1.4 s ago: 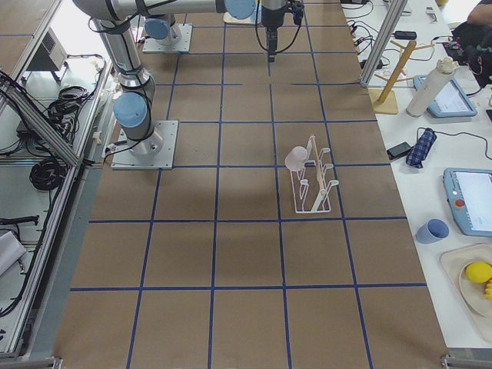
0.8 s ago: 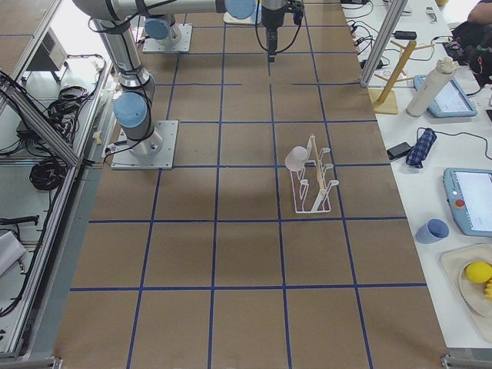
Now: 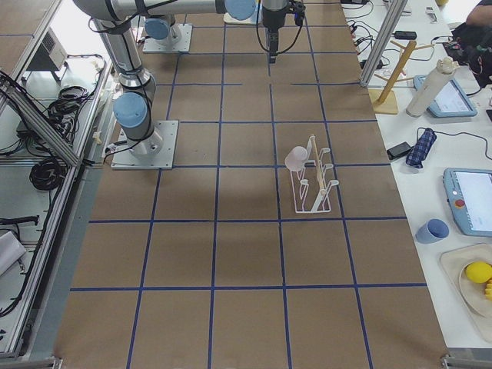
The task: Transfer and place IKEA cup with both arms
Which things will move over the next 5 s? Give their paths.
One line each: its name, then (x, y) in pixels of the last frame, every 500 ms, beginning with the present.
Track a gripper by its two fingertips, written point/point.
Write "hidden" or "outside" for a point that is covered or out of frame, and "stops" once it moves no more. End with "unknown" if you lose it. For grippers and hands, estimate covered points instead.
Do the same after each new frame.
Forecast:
robot's right gripper: (271, 48)/(272, 63) (273, 51)/(275, 66) (277, 65)/(280, 81) (281, 89)/(285, 107) (287, 109)/(293, 128) (292, 125)/(300, 144) (295, 138)/(302, 158) (295, 141)/(302, 161) (294, 142)/(303, 160) (293, 144)/(304, 162) (294, 147)/(304, 164)

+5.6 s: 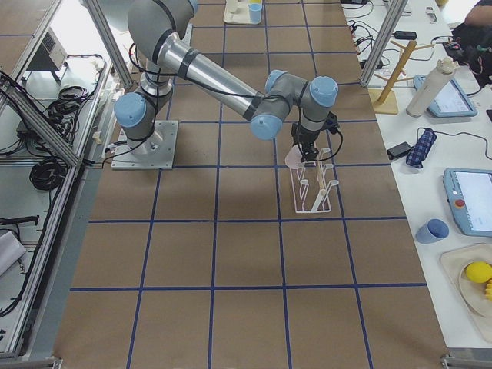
pale pink cup: (296, 157) (296, 152) (293, 140) (282, 114) (270, 87) hidden hidden hidden hidden hidden hidden
robot's right gripper: (296, 148)/(303, 161) (297, 144)/(304, 157) (293, 136)/(301, 149) (281, 115)/(289, 129) (272, 79)/(276, 95) (268, 37)/(270, 55) (268, 3)/(269, 22) outside outside stops

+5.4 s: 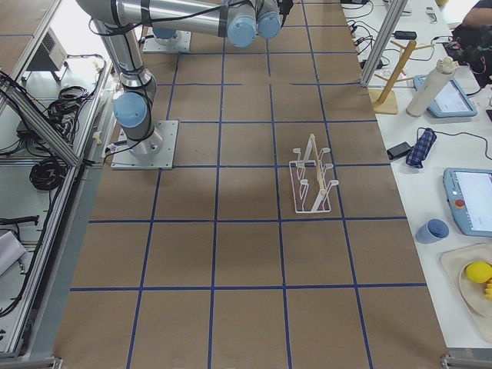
robot's left gripper: outside outside outside outside outside outside (239, 0)/(239, 0) (239, 3)/(238, 3) stops
robot's right gripper: outside outside outside outside/(266, 8) (266, 29)/(262, 51) (261, 59)/(258, 76) (268, 61)/(267, 75) (275, 57)/(274, 71) (274, 50)/(274, 65) stops

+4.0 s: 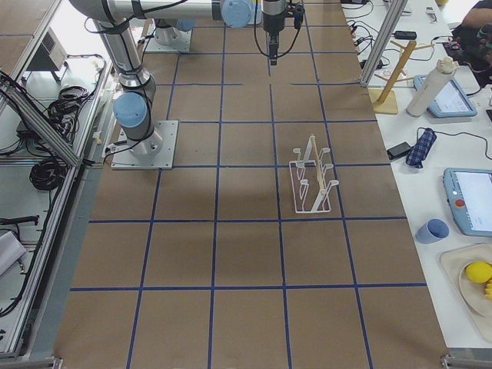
robot's left gripper: (238, 4)/(238, 5) (237, 6)/(237, 6) (239, 2)/(236, 5) outside outside outside outside outside outside stops

